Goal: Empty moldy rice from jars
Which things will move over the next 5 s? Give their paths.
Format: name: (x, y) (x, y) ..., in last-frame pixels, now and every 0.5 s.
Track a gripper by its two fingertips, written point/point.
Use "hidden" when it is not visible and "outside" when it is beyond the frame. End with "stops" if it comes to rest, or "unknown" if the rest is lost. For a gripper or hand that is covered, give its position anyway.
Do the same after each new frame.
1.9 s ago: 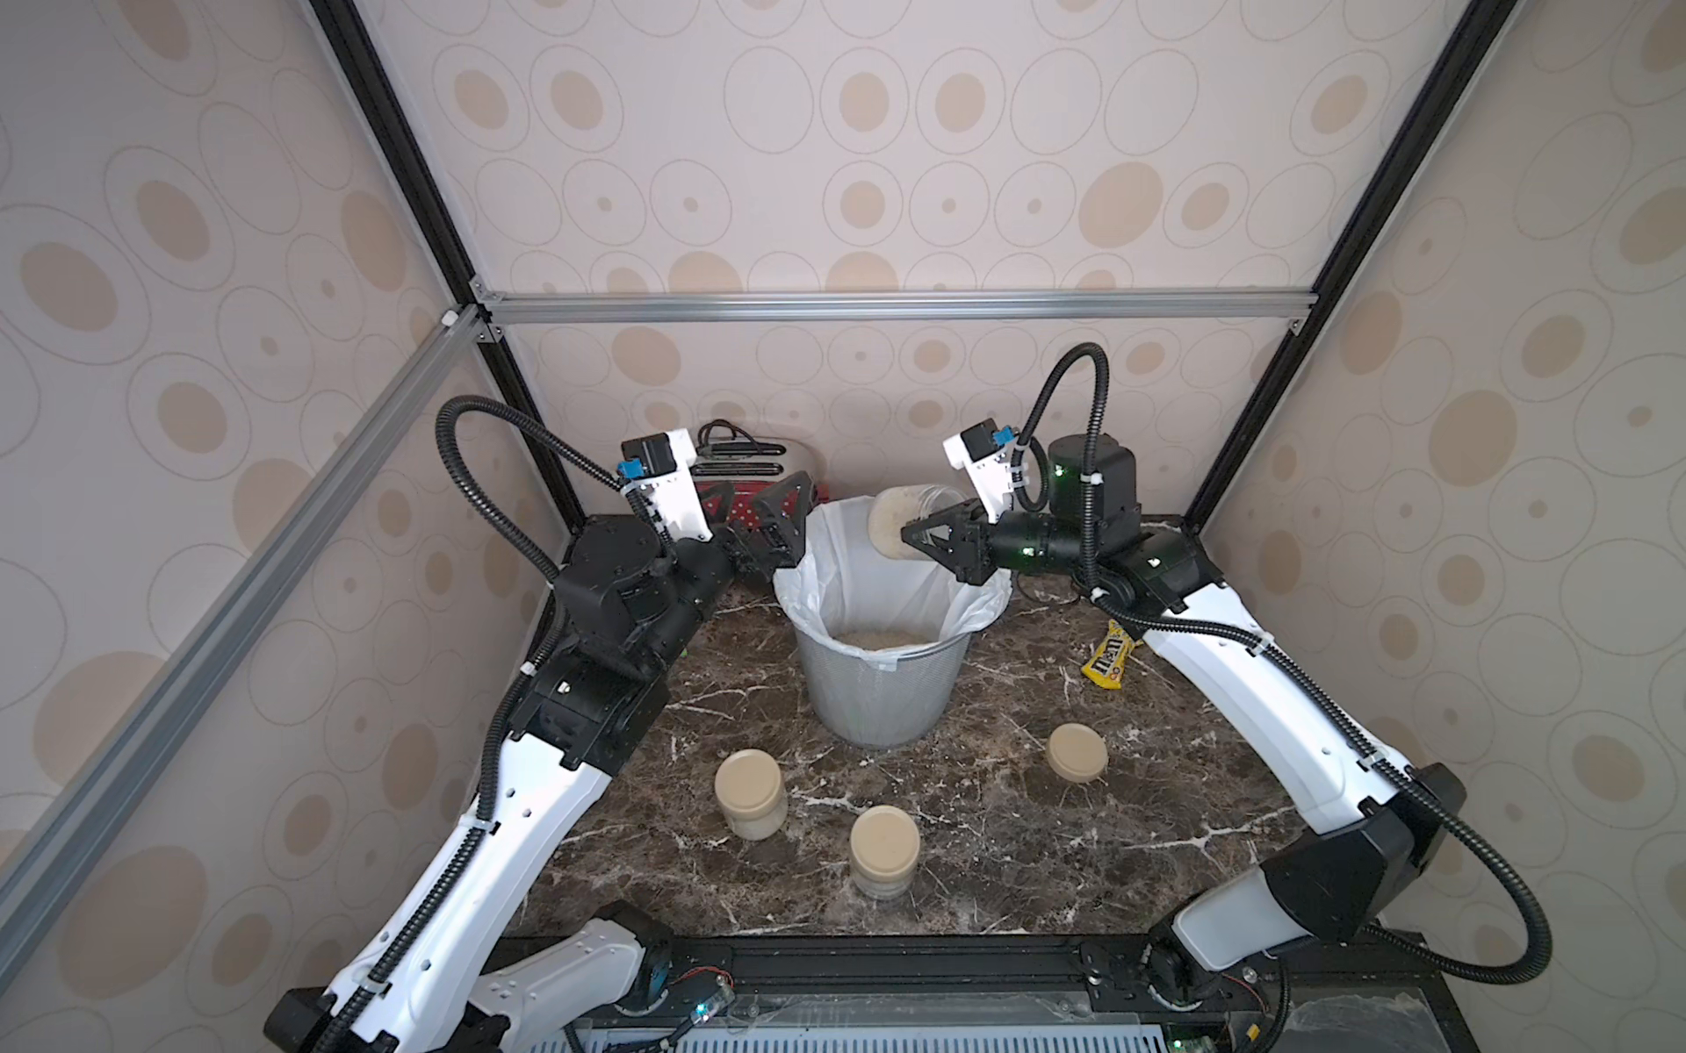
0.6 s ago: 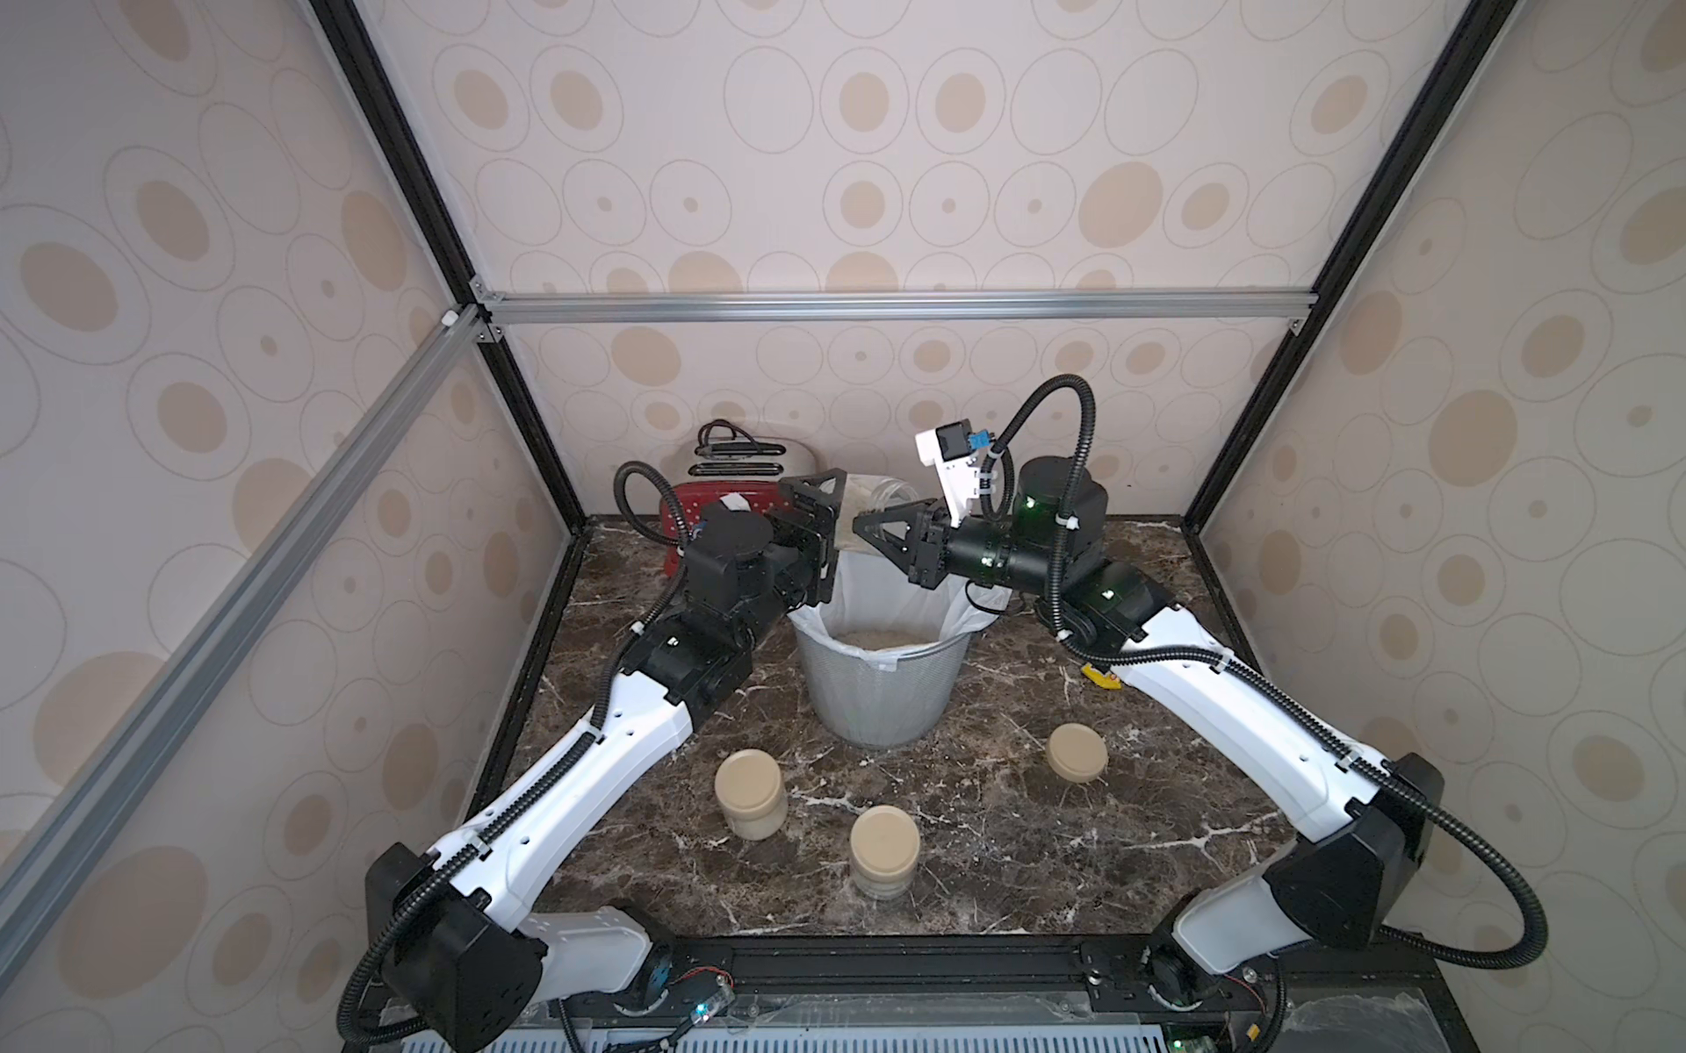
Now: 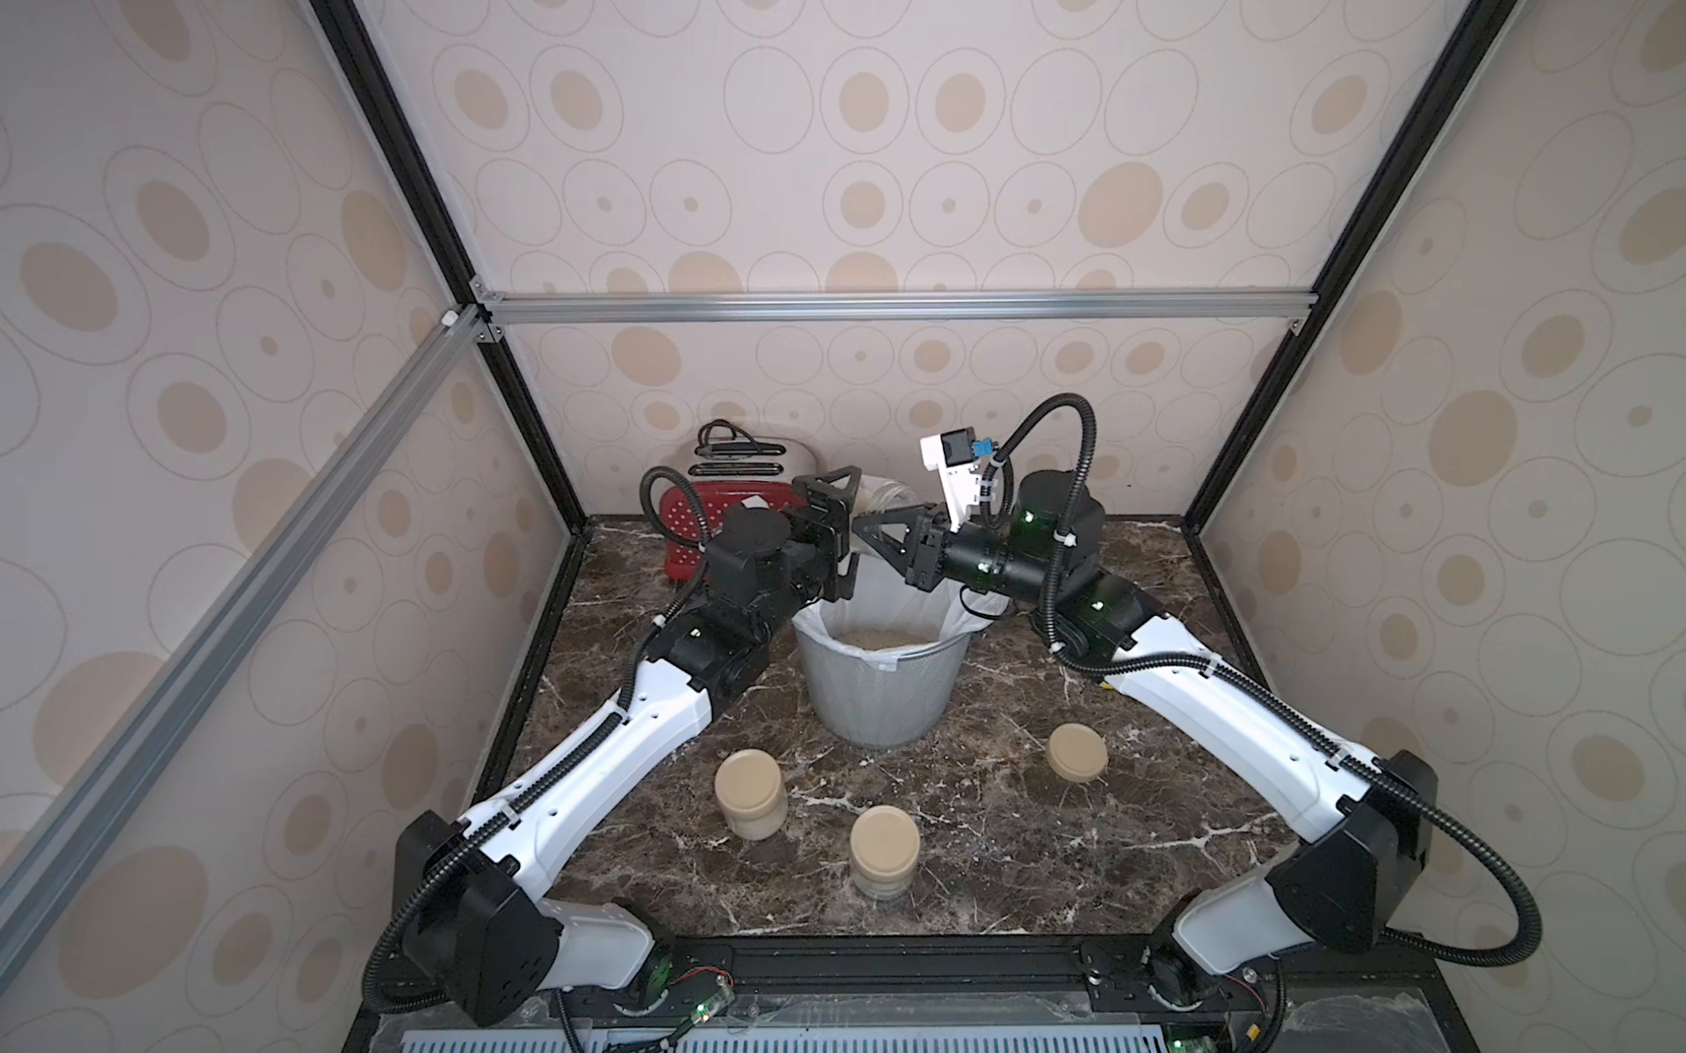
clear open rice jar: (882, 516) (888, 511) (888, 505) (893, 503) (900, 503) (905, 503) (908, 501) (888, 490) (878, 487) (873, 485) (855, 482)
robot's left gripper: (861, 541)/(860, 472) (882, 534)/(876, 466) (888, 522)/(881, 461) (894, 522)/(887, 455) (908, 521)/(900, 462) (910, 523)/(904, 465) (909, 521)/(909, 466) (882, 499)/(893, 449) (864, 493)/(893, 450) (858, 484)/(891, 444) (837, 481)/(879, 449)
robot's right gripper: (851, 524)/(853, 522) (857, 525)/(860, 523) (862, 521)/(864, 520) (866, 523)/(869, 521) (877, 531)/(880, 529) (883, 539)/(885, 536) (890, 549)/(902, 540) (933, 555)/(958, 540) (1043, 664)/(1079, 658) (1051, 682)/(1090, 678) (1039, 684)/(1078, 679)

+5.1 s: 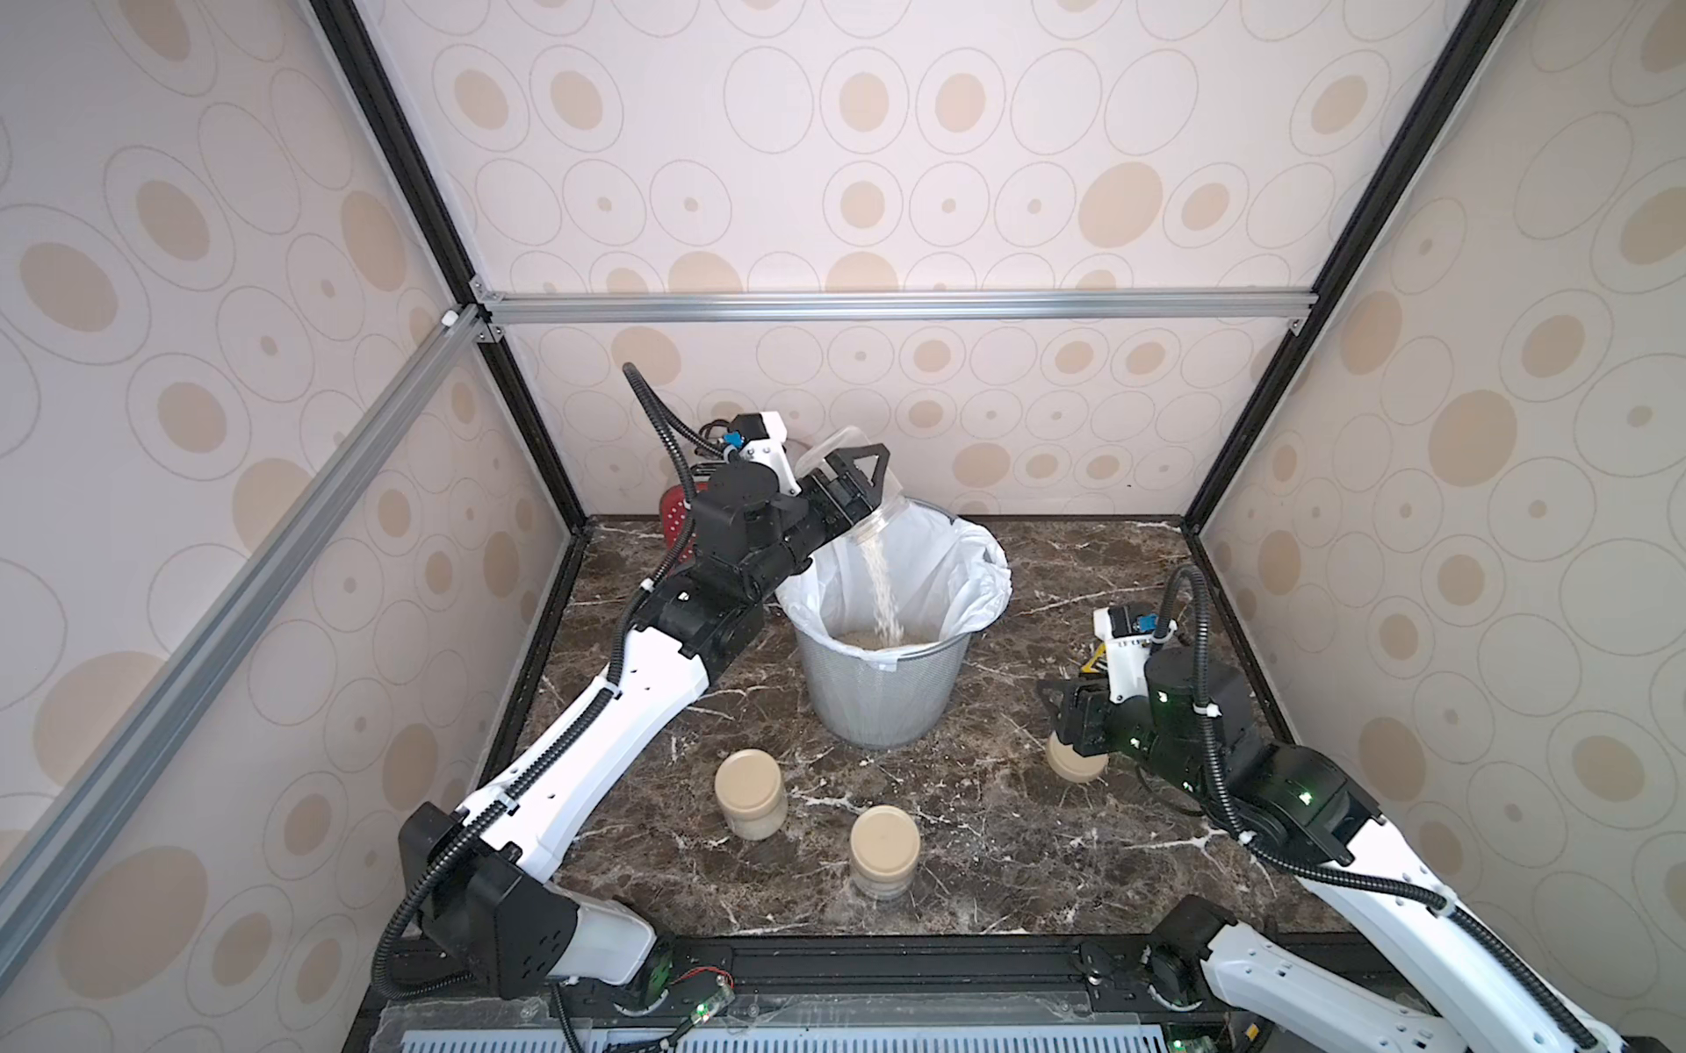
clear open rice jar: (851, 482) (846, 487) (844, 487) (843, 487) (842, 477) (840, 453) (855, 478) (870, 504) (886, 523) (905, 519) (889, 513)
robot's left gripper: (835, 480)/(879, 449) (831, 484)/(875, 453) (827, 484)/(871, 454) (827, 485)/(871, 455) (823, 476)/(871, 449) (822, 447)/(882, 431) (822, 447)/(885, 435) (845, 431)/(915, 441) (850, 513)/(912, 542) (854, 482)/(921, 506) (853, 481)/(921, 507)

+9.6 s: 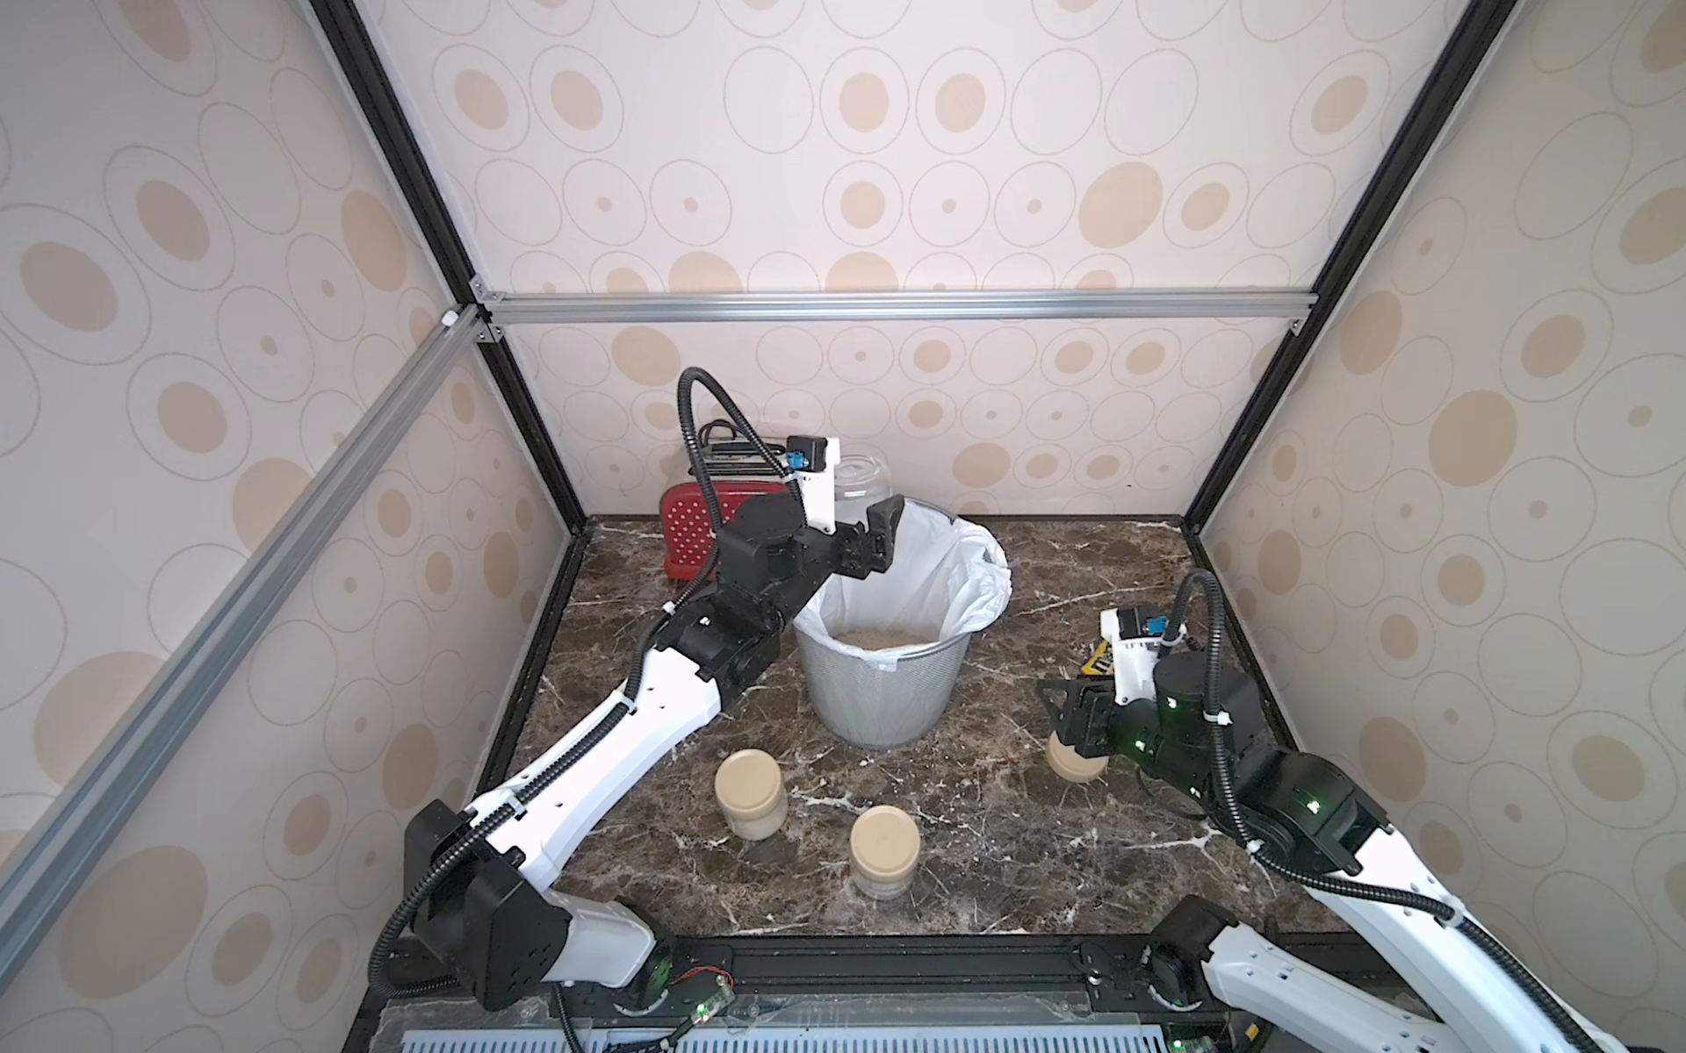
clear open rice jar: (856, 505) (863, 510) (871, 509) (882, 498) (893, 487) (900, 486) (910, 486) (929, 496) (1049, 487) (1057, 566) (1032, 668)
robot's left gripper: (833, 487)/(899, 499) (833, 487)/(899, 499) (844, 492)/(909, 503) (873, 475)/(918, 454) (886, 487)/(914, 455) (902, 491)/(926, 458) (908, 489)/(926, 451) (821, 497)/(862, 464) (701, 534)/(778, 522) (673, 611)/(752, 603) (681, 624)/(757, 612)
robot's right gripper: (1042, 683)/(1079, 680) (1041, 683)/(1078, 680) (1033, 678)/(1068, 674) (941, 604)/(965, 591) (915, 545)/(933, 530) (901, 523)/(916, 511) (898, 514)/(901, 510) (902, 511)/(906, 509) (1003, 460)/(1010, 459) (1041, 651)/(1048, 650) (1006, 720)/(1012, 721)

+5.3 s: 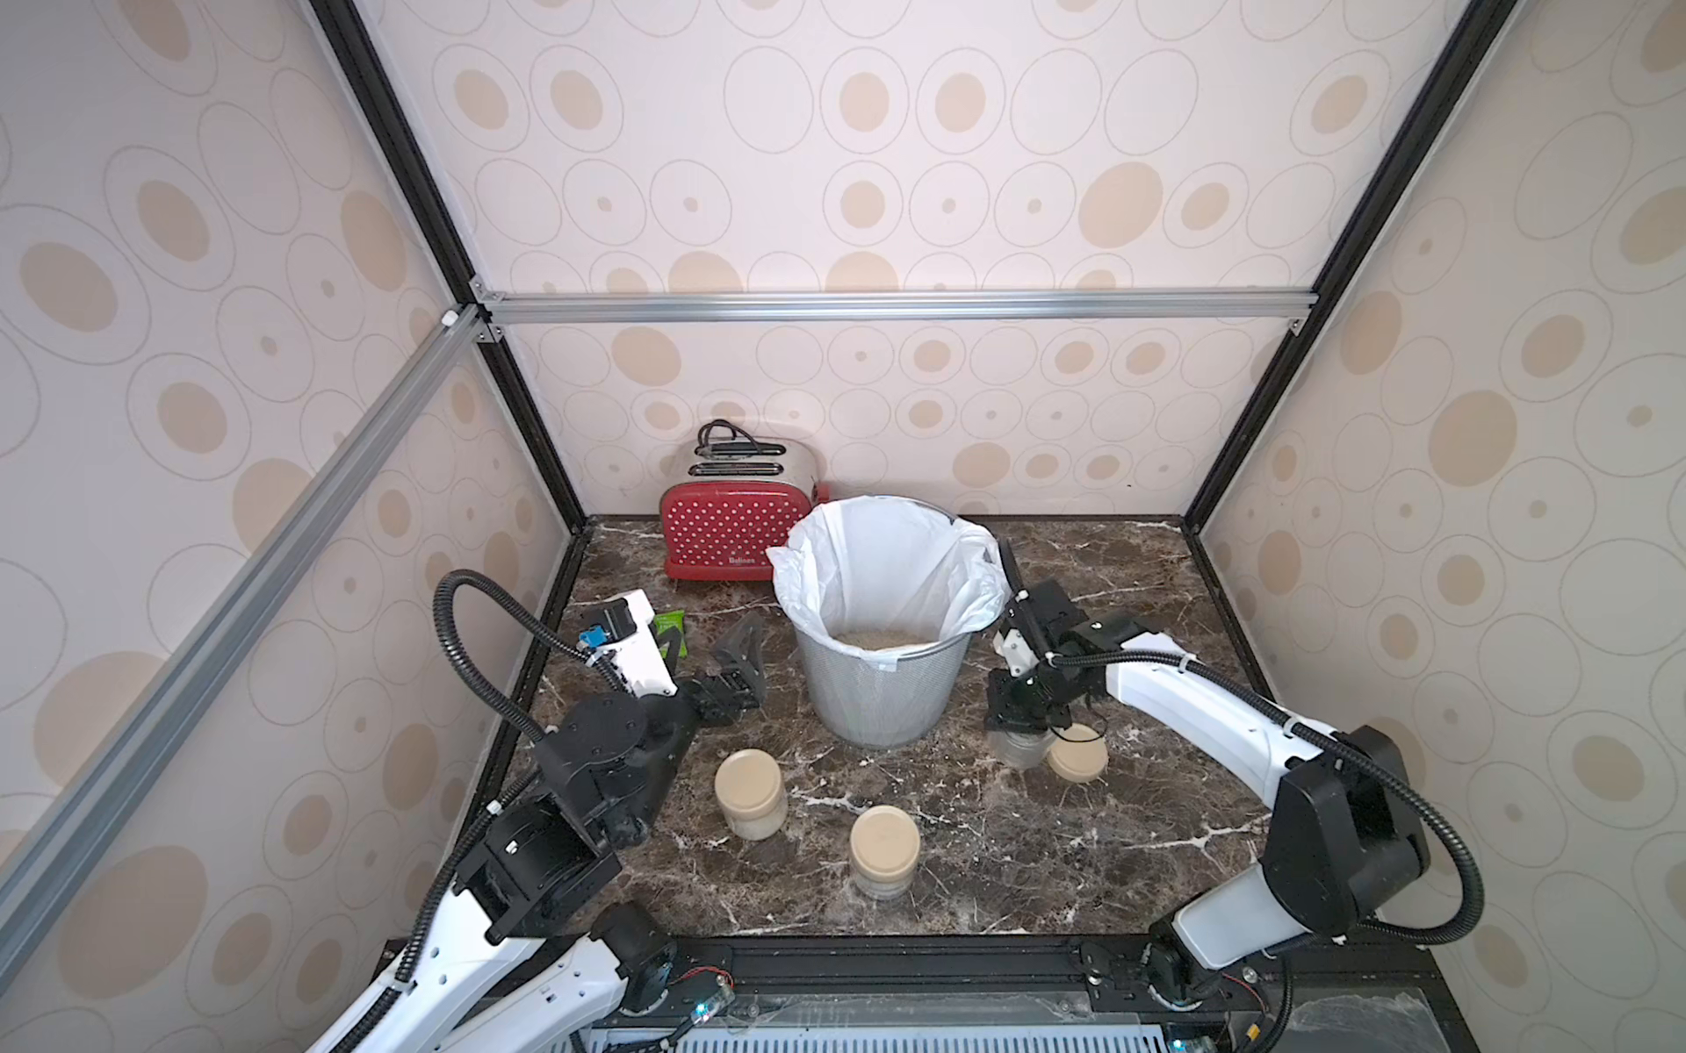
rice jar with beige lid: (885, 850) (885, 850) (885, 850) (885, 850) (885, 850) (885, 850) (885, 850) (885, 850) (885, 850) (885, 850) (909, 826)
robot's right gripper: (992, 725)/(998, 726) (990, 734)/(996, 735) (991, 733)/(997, 734) (987, 717)/(1009, 721) (1019, 702)/(1054, 704) (959, 768)/(1005, 749) (901, 828)/(958, 785) (868, 858)/(923, 805) (859, 878)/(912, 823) (858, 885)/(906, 835) (871, 874)/(917, 826)

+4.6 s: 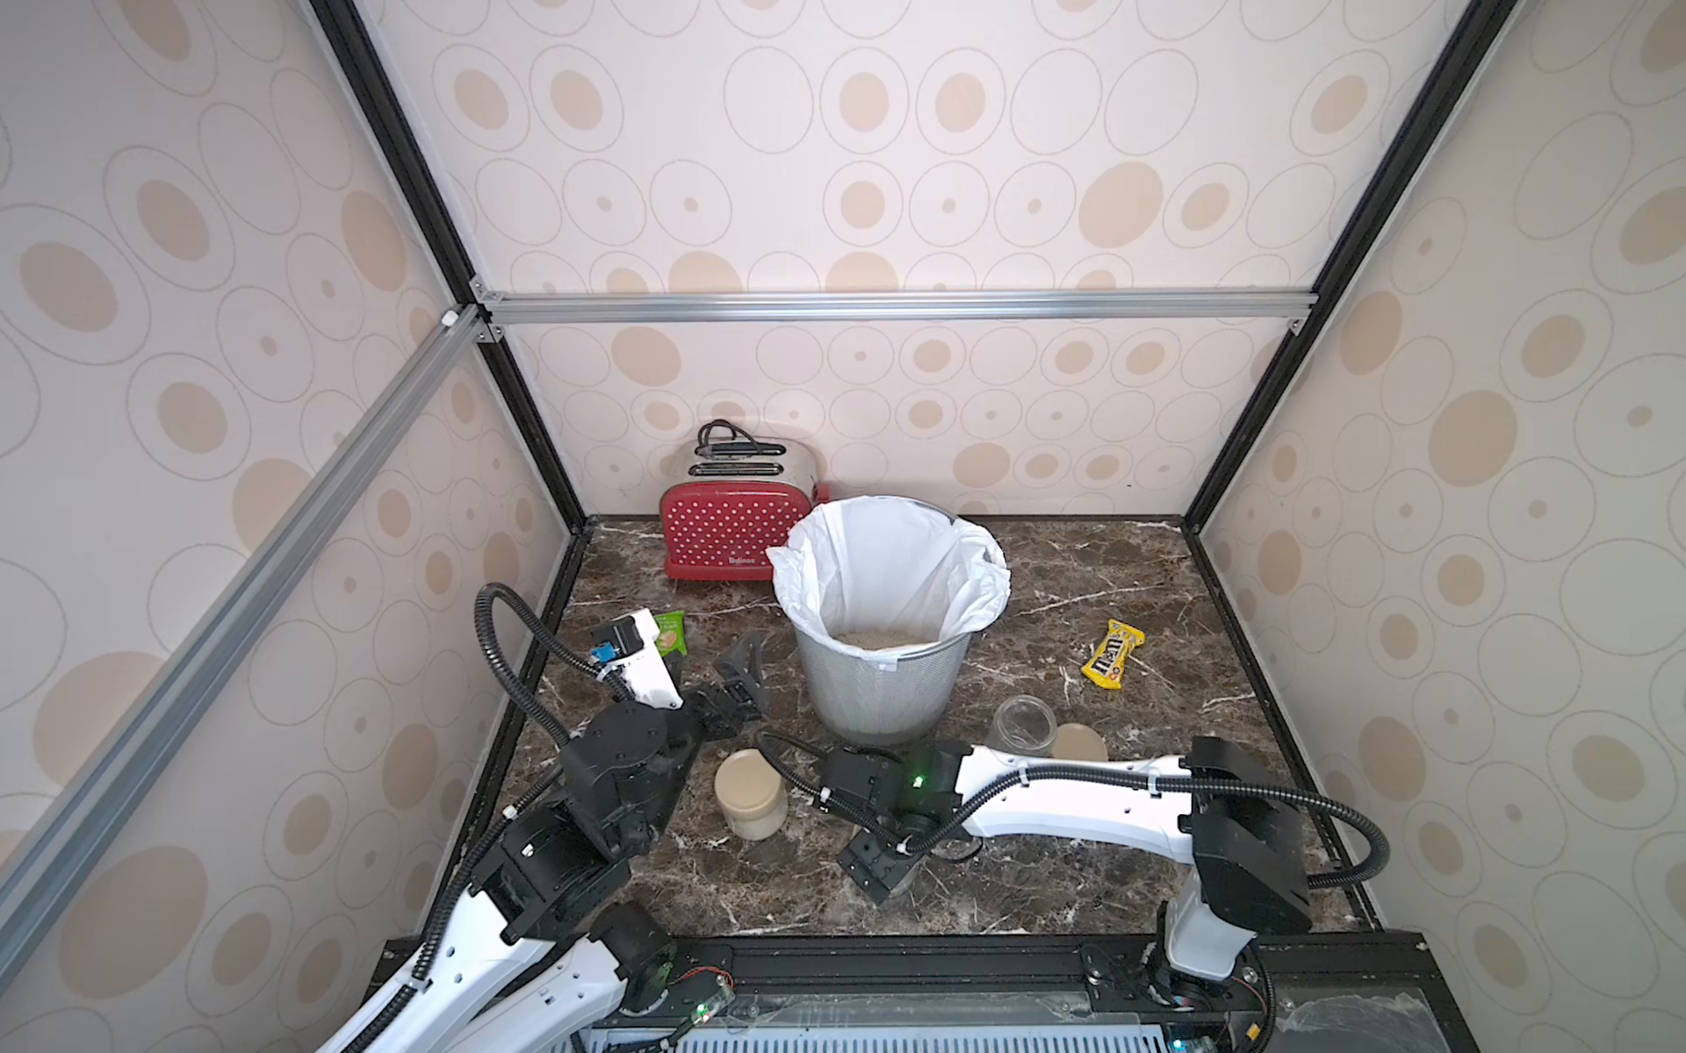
rice jar with beige lid: (885, 850) (916, 820) (946, 790) (951, 766) (921, 749) (911, 737) (911, 731) (911, 728) (911, 712) (910, 697) (911, 690)
robot's left gripper: (686, 653)/(757, 635) (688, 654)/(761, 639) (749, 653)/(824, 680) (813, 700)/(864, 765) (854, 707)/(895, 779) (886, 718)/(923, 794) (900, 718)/(933, 789) (906, 721)/(937, 789) (907, 703)/(942, 768) (897, 690)/(938, 751) (907, 688)/(947, 749)
robot's right gripper: (860, 883)/(906, 835) (873, 865)/(921, 818) (918, 792)/(973, 767) (932, 789)/(980, 773) (900, 759)/(944, 743) (881, 750)/(918, 734) (887, 746)/(923, 732) (891, 744)/(927, 729) (890, 732)/(932, 710) (941, 717)/(979, 682) (910, 682)/(951, 647)

